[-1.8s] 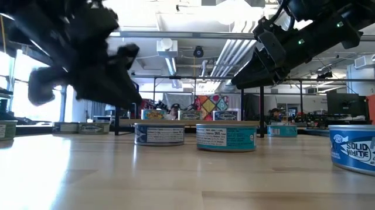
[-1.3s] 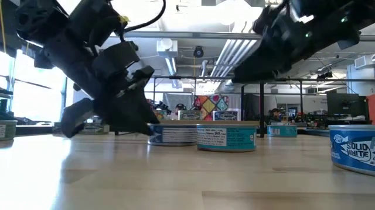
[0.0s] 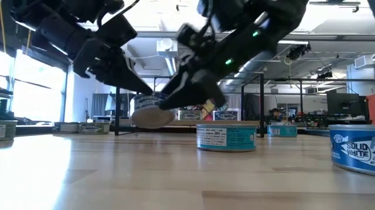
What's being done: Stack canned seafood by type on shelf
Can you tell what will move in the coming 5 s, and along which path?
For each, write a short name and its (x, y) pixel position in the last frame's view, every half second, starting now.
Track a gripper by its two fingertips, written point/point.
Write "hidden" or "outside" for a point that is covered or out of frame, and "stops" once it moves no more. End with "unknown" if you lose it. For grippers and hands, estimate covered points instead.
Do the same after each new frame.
dark blue tuna can: (152, 110) (146, 117) (189, 96) (221, 100) (226, 107) (227, 113) stops
robot's left gripper: (151, 92)/(151, 92) (154, 85)/(154, 85) (143, 65)/(143, 65) (149, 74)/(149, 74) (157, 72)/(157, 72) stops
robot's right gripper: (162, 107)/(161, 97) (152, 110)/(152, 102) (185, 97)/(185, 91) (227, 94)/(228, 88) (227, 106)/(228, 98) (234, 107)/(234, 96) (231, 109)/(232, 101) (232, 106)/(235, 99) (231, 110)/(232, 103) (237, 107)/(238, 98) (222, 108)/(222, 104)

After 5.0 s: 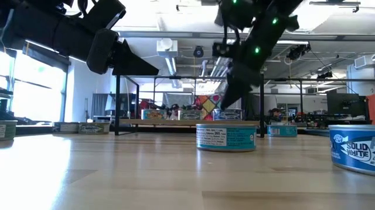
robot's left gripper: (157, 72)/(157, 72) (157, 73)/(157, 73) (158, 72)/(158, 72) (160, 71)/(160, 71) (155, 65)/(155, 65) (83, 40)/(83, 40) (93, 96)/(94, 96) (90, 107)/(94, 113) (89, 114)/(92, 119) (91, 121)/(91, 125) (90, 130)/(90, 133)
robot's right gripper: (222, 108)/(222, 104) (202, 82)/(204, 87) (200, 76)/(202, 82) (217, 39)/(215, 51) (209, 43)/(209, 54) (209, 42)/(208, 52) (207, 48)/(207, 56) (208, 53)/(209, 61) (209, 54)/(209, 62) (209, 54)/(209, 62) (210, 58)/(211, 66)

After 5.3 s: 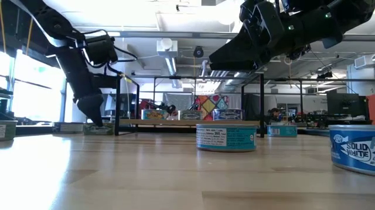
green tuna can: (98, 129) (94, 130) (97, 133) (98, 134) (101, 134) (113, 126) (129, 108) (137, 104) (144, 100) (169, 102) (193, 105)
green tuna can: (6, 130) (6, 130) (6, 130) (6, 130) (6, 130) (5, 133) (5, 138) stops
robot's left gripper: (91, 132)/(91, 133) (86, 133)/(86, 133) (98, 117)/(98, 117) (113, 105)/(113, 105) (84, 117)/(69, 125) (101, 137)/(100, 138) (122, 90)/(122, 90) (130, 83)/(130, 83) (139, 73)/(139, 73) (126, 71)/(125, 72) (127, 69)/(127, 70)
robot's right gripper: (211, 59)/(211, 67) (211, 59)/(211, 67) (207, 58)/(206, 64) (194, 69)/(196, 75) (194, 68)/(196, 74) (193, 68)/(196, 75) (176, 60)/(178, 63) (165, 82)/(159, 69) (141, 98)/(139, 88) (181, 80)/(181, 75) (187, 106)/(189, 102)

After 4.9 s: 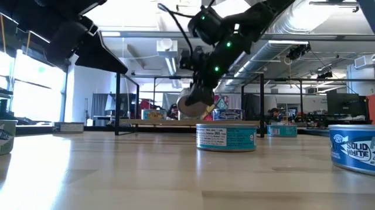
green tuna can: (193, 103) (193, 111) (193, 114) stops
teal yellowfin tuna can: (226, 138) (226, 138) (226, 138) (226, 138) (226, 138) (203, 138) (122, 139) (93, 139) (129, 136) (147, 134) (137, 134)
robot's left gripper: (127, 69)/(127, 70) (127, 69)/(127, 70) (127, 69)/(127, 70) (127, 70)/(127, 71) (135, 88)/(136, 89) (152, 111)/(152, 111) (118, 85)/(117, 85) (112, 115)/(112, 115) (131, 109)/(131, 109) (135, 118)/(135, 118) (133, 101)/(133, 101)
robot's right gripper: (187, 103)/(188, 99) (186, 112)/(189, 103) (177, 98)/(184, 93) (138, 6)/(142, 22) (219, 44)/(208, 56) (274, 131)/(261, 128) (170, 96)/(169, 98) (182, 116)/(181, 117) (186, 121)/(186, 121) (188, 124)/(185, 126) (169, 132)/(170, 134)

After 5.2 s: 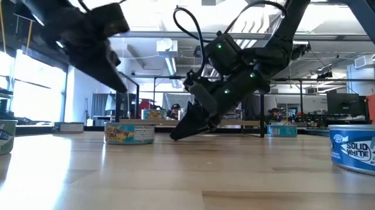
teal yellowfin tuna can: (129, 134) (132, 133) (138, 132) (142, 122) (147, 112) (155, 94) (151, 111) (150, 114) stops
robot's left gripper: (124, 92)/(124, 92) (121, 123)/(111, 130) (134, 114)/(129, 121) (137, 125)/(132, 134) (133, 126)/(133, 126) (152, 87)/(152, 87) (152, 102)/(152, 102) (149, 102)/(149, 105) (154, 84)/(154, 87) (141, 82)/(142, 83) (144, 76)/(145, 76)
robot's right gripper: (172, 137)/(174, 138) (168, 135)/(169, 136) (168, 135)/(169, 136) (168, 134)/(169, 136) (168, 135)/(169, 136) (168, 134)/(169, 135) (168, 135)/(169, 136) (168, 135)/(169, 136) (168, 135)/(169, 136) (168, 135)/(169, 136) (197, 92)/(200, 93)

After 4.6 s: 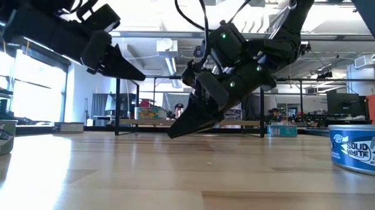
blue solid white tuna can: (359, 149) (359, 149) (359, 149) (359, 149) (359, 149) (359, 149) (359, 149) (359, 149) (354, 148) (355, 155) (233, 135)
robot's left gripper: (143, 78)/(145, 79) (144, 76)/(145, 76) (144, 76)/(145, 77) (144, 76)/(145, 77) (144, 77)/(145, 77) (144, 88)/(145, 89) (152, 88)/(153, 89) (153, 86)/(155, 86) stops
robot's right gripper: (169, 133)/(170, 135) (196, 88)/(199, 88) (192, 104)/(192, 104) (188, 108)/(188, 108) (181, 53)/(181, 53) (270, 14)/(270, 14) (349, 76)/(349, 76) (362, 70)/(362, 70) (349, 125)/(349, 125) (352, 150)/(352, 150) (226, 85)/(226, 85)

